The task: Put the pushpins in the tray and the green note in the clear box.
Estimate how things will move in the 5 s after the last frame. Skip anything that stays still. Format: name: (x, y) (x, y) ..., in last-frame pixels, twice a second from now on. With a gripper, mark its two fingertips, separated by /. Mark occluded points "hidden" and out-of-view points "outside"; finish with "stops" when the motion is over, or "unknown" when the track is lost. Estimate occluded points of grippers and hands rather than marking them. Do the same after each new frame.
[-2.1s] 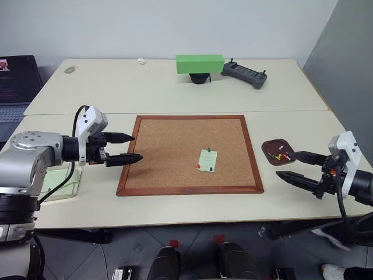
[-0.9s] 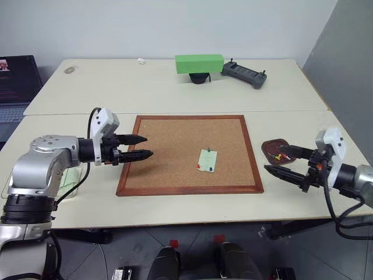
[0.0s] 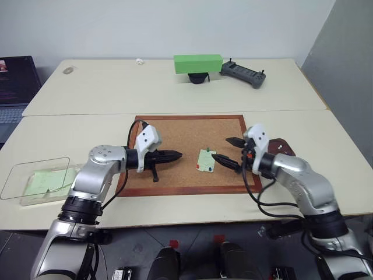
left gripper: (182, 154)/(182, 156) (184, 163)/(184, 164) stops
right gripper: (226, 139)/(212, 155) (214, 140)/(204, 152) (209, 143)/(203, 150) (203, 146)/(202, 149) (203, 145)/(201, 146) (202, 143)/(201, 145) (208, 143)/(207, 144) (237, 134)/(236, 135) (250, 137)/(248, 140) (263, 140)/(260, 144) (271, 143)/(267, 147)

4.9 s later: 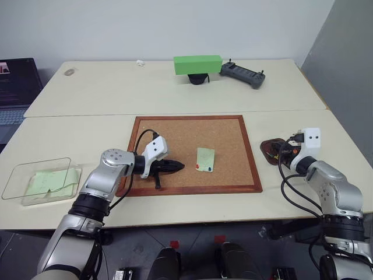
right gripper: (273, 143)/(270, 148) (262, 142)/(257, 147) (224, 152)/(218, 163) (208, 159)/(203, 171) (204, 162)/(199, 173) (203, 164)/(201, 169) (202, 162)/(202, 164) (222, 151)/(221, 152) (272, 132)/(271, 134) (274, 138)/(272, 141) (276, 142)/(272, 146)

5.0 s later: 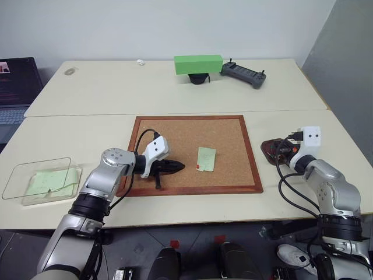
green paper note: (206, 159) (206, 159) (206, 159) (205, 160) (203, 160) (202, 160) (206, 155) (210, 158) (212, 154) (211, 146) (210, 141)
left gripper: (185, 165)/(185, 167) (185, 165)/(185, 167) (185, 165)/(185, 167) (184, 166)/(183, 167) (182, 167)/(182, 168) (181, 167)/(181, 169) (182, 167)/(182, 169) (183, 164)/(183, 167) (188, 150)/(192, 157) (197, 140)/(205, 151) (203, 136)/(213, 146)
right gripper: (276, 142)/(272, 146) (273, 140)/(268, 152) (223, 152)/(217, 162) (196, 160)/(191, 170) (192, 162)/(189, 168) (188, 165)/(187, 168) (190, 157)/(189, 159) (194, 149)/(193, 151) (196, 140)/(196, 142) (196, 129)/(195, 132) (196, 123)/(194, 125)

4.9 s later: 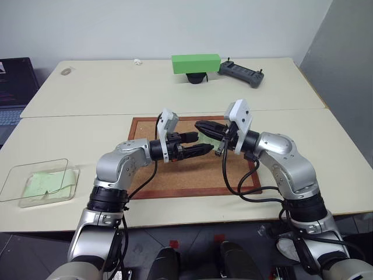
green paper note: (210, 141) (209, 141) (207, 143) (217, 149) (226, 155) (231, 157) (228, 154) (219, 144) (185, 122) (48, 111) (47, 177)
left gripper: (202, 135)/(214, 146) (205, 137)/(212, 143) (206, 140)/(207, 142) (214, 146)/(216, 148) (223, 153)/(224, 154) (227, 154)/(229, 156) (225, 151)/(227, 153) (215, 142)/(217, 144) (183, 121)/(185, 123) (45, 114)/(47, 115) (28, 181)/(30, 183)
right gripper: (196, 123)/(195, 125) (195, 123)/(193, 126) (194, 124)/(192, 127) (225, 133)/(223, 135) (256, 142)/(255, 144) (277, 144)/(271, 150) (279, 141)/(268, 152) (272, 134)/(260, 145) (247, 136)/(237, 153) (220, 132)/(214, 152) (217, 133)/(213, 153)

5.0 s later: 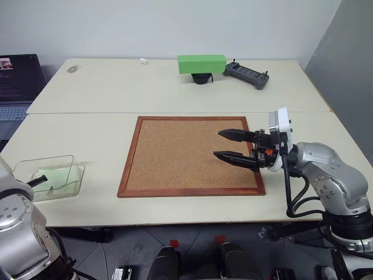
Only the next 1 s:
left gripper: (28, 181)/(30, 183) (23, 174)/(31, 172) (18, 167)/(32, 162)
right gripper: (217, 133)/(213, 153) (218, 136)/(213, 157) (218, 139)/(214, 161)

